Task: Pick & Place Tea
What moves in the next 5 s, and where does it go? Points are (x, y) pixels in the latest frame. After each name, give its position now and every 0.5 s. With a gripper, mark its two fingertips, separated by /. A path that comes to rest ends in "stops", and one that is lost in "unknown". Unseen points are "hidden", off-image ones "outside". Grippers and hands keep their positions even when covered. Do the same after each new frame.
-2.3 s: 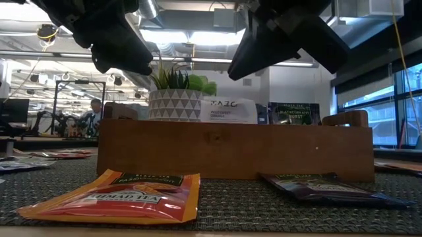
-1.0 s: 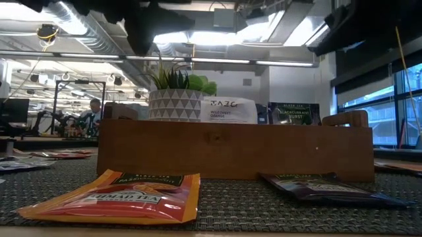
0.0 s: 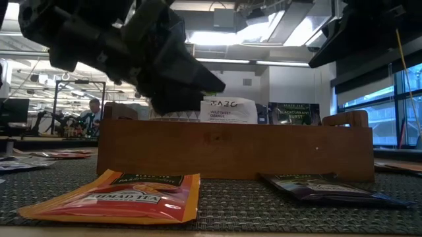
white Tazo tea packet: (229, 128) (229, 128) (229, 128) (229, 129) (229, 130) (231, 128) (234, 125) (239, 121) stops
wooden tea box: (236, 149) (236, 149) (236, 149) (236, 149) (236, 149) (236, 149) (239, 150) (248, 150) stops
robot's left gripper: (221, 105)/(226, 89) (221, 109)/(226, 90) (234, 109)/(241, 92) (234, 116)/(240, 104) (234, 116)/(237, 111) (235, 113)/(236, 112) (243, 103)/(243, 103) (243, 104)/(244, 103) (244, 104)/(245, 103) (244, 81)/(245, 80) (234, 50)/(234, 48)

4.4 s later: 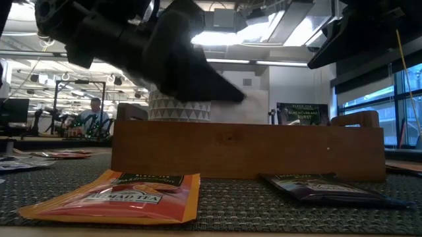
white Tazo tea packet: (239, 121) (241, 121) (242, 120) (242, 120) (242, 121) (243, 121) (244, 121) (246, 114) (254, 83) (247, 69) (240, 78)
robot's left gripper: (244, 96)/(245, 95) (234, 49)/(235, 47) (235, 55)/(236, 53) (251, 44)/(252, 33) (253, 70)/(256, 59) (253, 86)/(255, 79) (252, 86)/(252, 85) (255, 77)/(255, 77) (258, 53)/(258, 53) (232, 31)/(232, 31) (232, 44)/(232, 44)

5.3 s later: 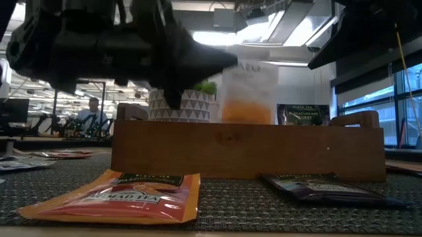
white Tazo tea packet: (249, 93) (248, 103) (237, 133) stops
robot's left gripper: (238, 61)/(238, 61) (241, 71)/(241, 70) (236, 78)/(239, 73) (219, 45)/(222, 38) (186, 60)/(186, 55) (182, 74)/(183, 71) stops
robot's right gripper: (312, 58)/(310, 60) (313, 59)/(310, 60) (313, 59)/(311, 61) (305, 76)/(304, 79) (273, 82)/(278, 86) (269, 124)/(275, 127) (274, 149)/(279, 150) (278, 156)/(279, 155) (279, 154)/(279, 154) (270, 135)/(270, 134) (251, 127)/(253, 126)

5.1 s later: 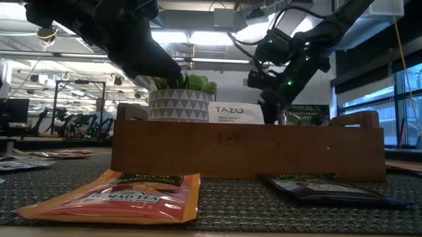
white Tazo tea packet: (237, 133) (237, 133) (237, 133) (237, 133) (238, 133) (247, 133) stops
wooden tea box: (248, 150) (248, 150) (248, 150) (248, 150) (250, 150) (261, 150) (265, 150) stops
robot's left gripper: (181, 75)/(182, 71) (181, 75)/(182, 71) (181, 75)/(182, 71) (192, 68)/(192, 63) (228, 94)/(232, 93) (263, 93)/(268, 94) (259, 91)/(265, 92) (273, 94)/(278, 97) (269, 105)/(274, 107) (270, 107)/(275, 109) (272, 108)/(276, 110)
robot's right gripper: (250, 129)/(252, 128) (256, 152)/(258, 150) (259, 154)/(259, 154) (259, 157)/(260, 156) (260, 157)/(260, 156) (260, 157)/(261, 157) (262, 158)/(262, 157) (262, 158)/(262, 157) (274, 135)/(275, 135) (284, 140)/(286, 140) (285, 140)/(287, 140)

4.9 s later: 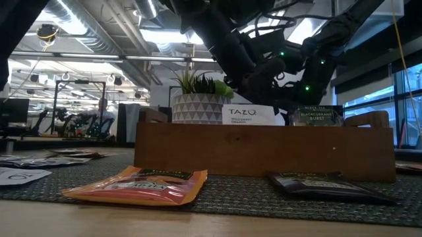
orange peach tea packet: hidden hidden hidden hidden hidden hidden (289, 111) (298, 78) (310, 72) (315, 66) (310, 56)
robot's left gripper: (272, 108)/(276, 110) (272, 108)/(277, 110) (274, 109)/(279, 110) (274, 109)/(279, 110) (274, 109)/(279, 110) (273, 96)/(278, 96) (265, 72)/(271, 70) (288, 54)/(295, 45) (286, 55)/(294, 45) (287, 54)/(295, 44) (292, 47)/(297, 41)
robot's right gripper: (285, 140)/(287, 140) (283, 140)/(288, 140) (286, 150)/(293, 150) (295, 156)/(298, 156) (293, 154)/(293, 154) (293, 141)/(294, 141) (300, 104)/(300, 104) (310, 74)/(310, 74) (324, 64)/(324, 64) (327, 57)/(327, 57) (322, 45)/(322, 45)

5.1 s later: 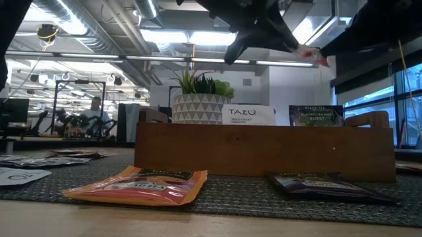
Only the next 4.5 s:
orange peach tea packet: (309, 55) (293, 62) (241, 77) (188, 93) (189, 100) (189, 108) (196, 124) stops
robot's left gripper: (293, 46)/(295, 43) (290, 38)/(290, 37) (220, 67)/(220, 67) (190, 79)/(190, 79) (189, 91)/(189, 91) (193, 95)/(193, 95) (195, 97)/(192, 93) (220, 27)/(218, 18) outside (202, 2)/outside
robot's right gripper: (322, 45)/(322, 45) (335, 56)/(329, 59) (333, 62)/(328, 66) (323, 66)/(321, 70) (320, 68)/(319, 72) (320, 68)/(319, 72) (320, 68)/(319, 72) (323, 70)/(321, 74) (327, 73)/(324, 76) (343, 95)/(338, 100)

